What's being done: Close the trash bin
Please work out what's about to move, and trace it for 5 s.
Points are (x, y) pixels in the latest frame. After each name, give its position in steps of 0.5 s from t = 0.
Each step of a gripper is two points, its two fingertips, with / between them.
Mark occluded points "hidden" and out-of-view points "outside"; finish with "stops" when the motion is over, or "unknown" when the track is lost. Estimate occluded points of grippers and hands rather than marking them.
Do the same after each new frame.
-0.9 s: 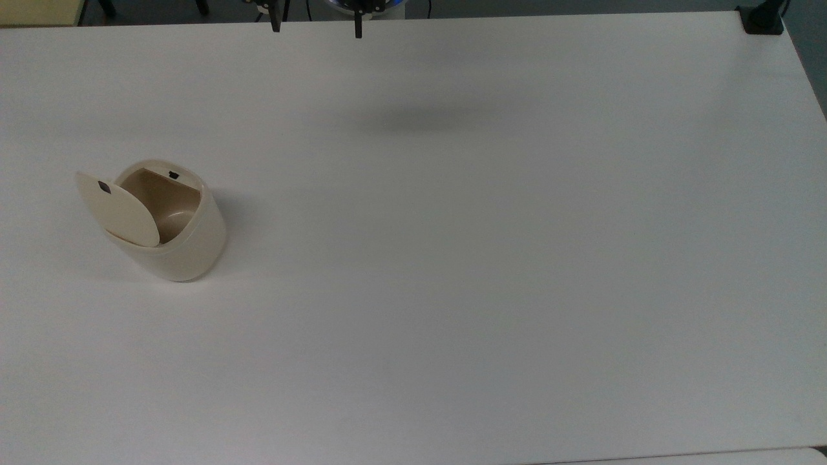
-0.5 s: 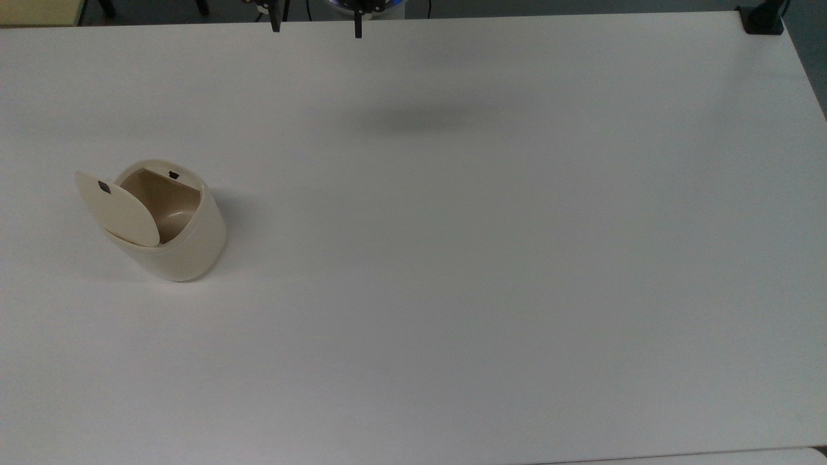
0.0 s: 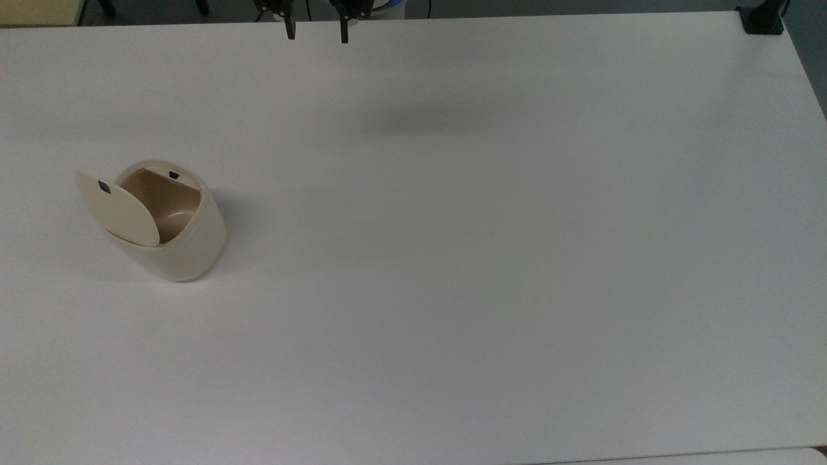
beige trash bin lid: (119, 211) (119, 211) (119, 211) (119, 211) (119, 211) (128, 207) (143, 204) (151, 204) stops
gripper: (294, 35)/(343, 38) (319, 42)/(320, 42) (170, 83)/(171, 83) (66, 144)/(67, 144) (63, 184)/(64, 184) (98, 191)/(98, 192) (151, 177)/(152, 177) (166, 185)/(166, 185) (192, 171)/(193, 171) (317, 86)/(319, 86) (307, 57)/(342, 57)

